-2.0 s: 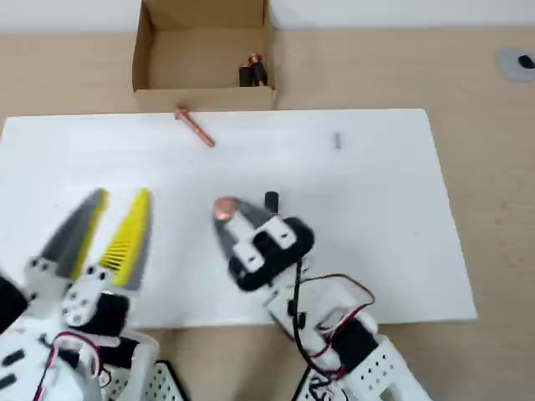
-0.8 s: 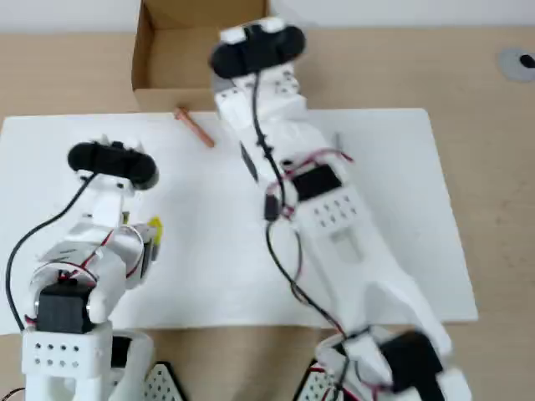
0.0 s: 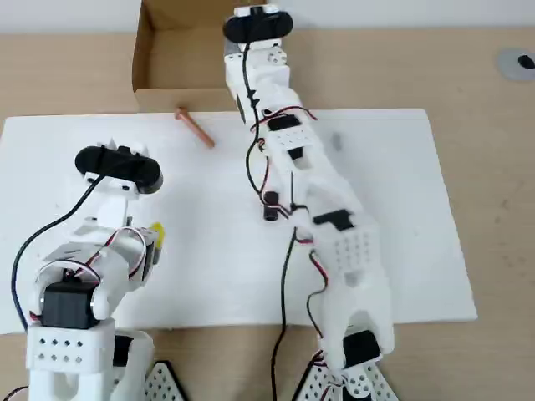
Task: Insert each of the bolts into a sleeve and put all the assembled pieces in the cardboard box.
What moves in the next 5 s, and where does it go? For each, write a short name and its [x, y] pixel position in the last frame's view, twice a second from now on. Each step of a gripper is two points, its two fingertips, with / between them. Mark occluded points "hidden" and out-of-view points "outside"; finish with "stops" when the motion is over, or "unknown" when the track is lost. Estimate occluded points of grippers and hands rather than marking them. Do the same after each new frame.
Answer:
black sleeve: hidden hidden [227, 77] [222, 77] [215, 78] stops
left gripper: [129, 217]/[159, 222] [134, 228]/[162, 235] [134, 229]/[162, 235] [112, 208]/[140, 212] [85, 181]/[112, 182] [79, 172]/[105, 171] [87, 175]/[113, 173] [94, 178]/[120, 175] stops
right gripper: [232, 41]/[248, 37] [239, 49]/[255, 45] [236, 54]/[267, 47] [250, 75]/[281, 68] [268, 99]/[295, 95] [270, 126]/[297, 123] [263, 154]/[290, 153] [256, 183]/[285, 182] [253, 210]/[284, 203] [255, 212]/[284, 204] [257, 205]/[283, 200]

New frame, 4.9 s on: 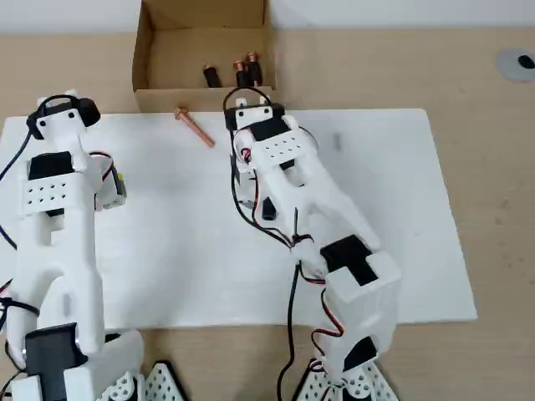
copper bolt: [194, 127] [194, 127] [194, 127] [194, 127] [194, 127] [194, 127] [194, 127] [194, 127] [194, 127] [192, 130] [186, 139]
left gripper: [94, 178]/[120, 175] [94, 178]/[120, 175] [94, 178]/[120, 175] [94, 178]/[120, 175] [94, 178]/[120, 175] [96, 130]/[119, 117] [154, 123]/[174, 108] [176, 125]/[196, 113] [176, 127]/[196, 115] [175, 131]/[191, 121] [178, 140]/[186, 134]
right gripper: [257, 205]/[284, 200] [257, 207]/[280, 201] [255, 201]/[270, 198] [255, 201]/[270, 198] [250, 131]/[267, 131] [256, 132]/[273, 132] [287, 139]/[304, 140] [295, 149]/[312, 151] [299, 154]/[316, 156] [303, 154]/[320, 156] [304, 154]/[321, 156]

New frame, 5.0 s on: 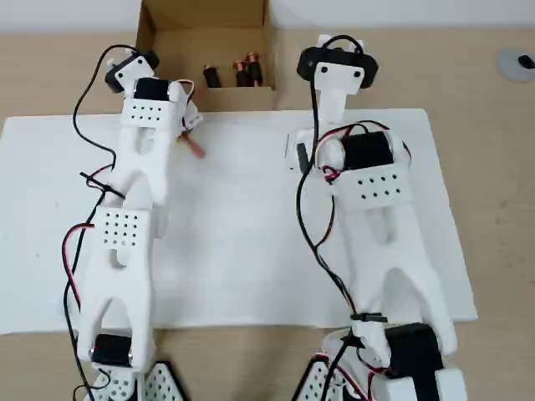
copper bolt: [186, 139] [176, 137] [178, 103] [176, 78] [137, 131] [112, 172] [126, 176] [148, 177] [173, 190] [181, 196] [176, 177]
black sleeve: hidden hidden hidden [316, 159] [297, 185] [240, 215] [204, 225] [200, 226] [201, 227] [207, 221] [211, 216]
left gripper: [178, 140]/[186, 134] [169, 135]/[177, 130] [172, 97]/[182, 95] [171, 76]/[183, 76] [128, 131]/[146, 132] [97, 165]/[117, 168] [107, 163]/[126, 165] [129, 169]/[148, 171] [157, 184]/[175, 187] [166, 188]/[184, 192] [161, 172]/[179, 176]
right gripper: [304, 154]/[321, 156] [312, 157]/[329, 160] [293, 163]/[310, 163] [296, 164]/[316, 159] [286, 191]/[308, 183] [229, 221]/[248, 207] [194, 231]/[210, 213] [190, 233]/[206, 213] [192, 234]/[207, 213] [197, 228]/[213, 208] [200, 222]/[218, 204]

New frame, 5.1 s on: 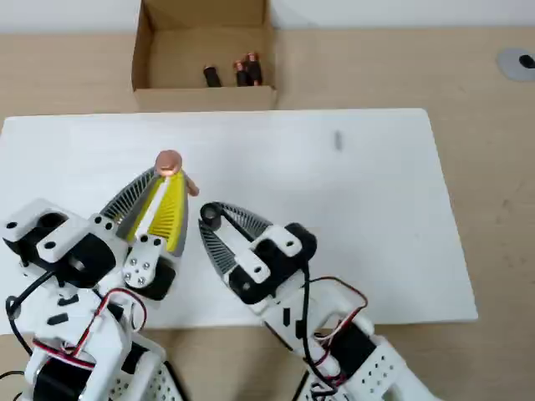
copper bolt: [176, 173] [191, 182] [200, 188] [201, 192] [200, 196] [202, 197] [205, 200] [211, 215] [251, 182] [241, 89] [239, 66]
black sleeve: [211, 216] [211, 218] [212, 220] [212, 223] [211, 222] [212, 221] [212, 221] [213, 222] hidden [242, 99] hidden
left gripper: [161, 169]/[180, 172] [176, 175]/[193, 179] [184, 179]/[201, 184] [185, 184]/[202, 189] [183, 187]/[201, 192] [186, 188]/[203, 194] [191, 190]/[214, 198] [177, 186]/[211, 195] [129, 181]/[166, 180] [130, 181]/[158, 185] [112, 193]/[138, 193]
right gripper: [200, 222]/[218, 204] [201, 225]/[218, 206] [202, 226]/[220, 206] [202, 228]/[219, 207] [202, 228]/[219, 207] [202, 227]/[219, 206] [202, 226]/[220, 206] [202, 226]/[220, 206] [237, 190]/[261, 170] [226, 95]/[255, 80] [227, 75]/[250, 63]

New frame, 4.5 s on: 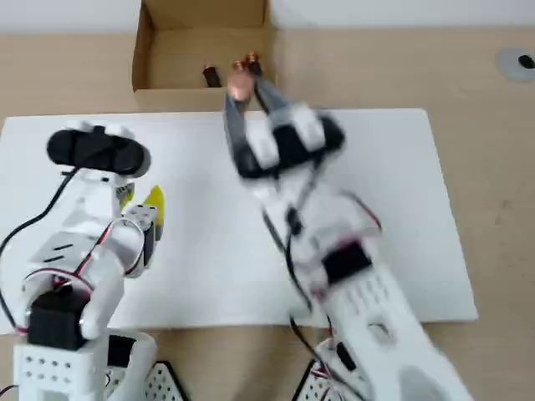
copper bolt: [241, 89] [239, 66] [238, 44] [235, 41] hidden hidden [242, 67] stops
black sleeve: [242, 99] hidden hidden hidden hidden hidden [226, 73] stops
left gripper: [130, 181]/[158, 185] [112, 193]/[138, 193] [93, 204]/[119, 201] [88, 216]/[114, 212] [96, 229]/[121, 225] [104, 240]/[127, 236] [110, 251]/[132, 246] [115, 258]/[135, 252] stops
right gripper: [226, 95]/[255, 80] [227, 75]/[250, 63] [228, 54]/[246, 47] [227, 51]/[243, 45] [221, 51]/[250, 32] [228, 63]/[261, 44] [250, 86]/[276, 77] [288, 100]/[309, 95] [341, 184]/[355, 185] [341, 236]/[352, 237] [337, 234]/[347, 235]

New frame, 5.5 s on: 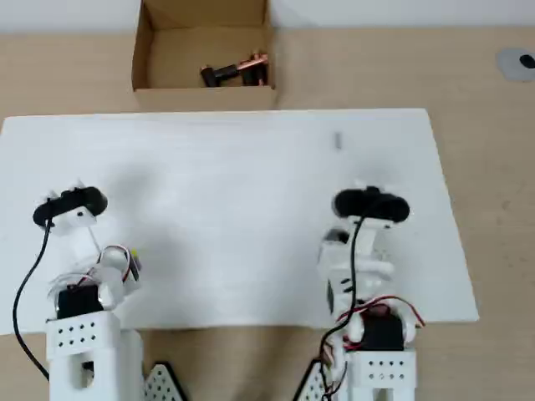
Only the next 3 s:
right gripper: [334, 231]/[343, 232] [333, 236]/[342, 237] [332, 241]/[341, 242] stops

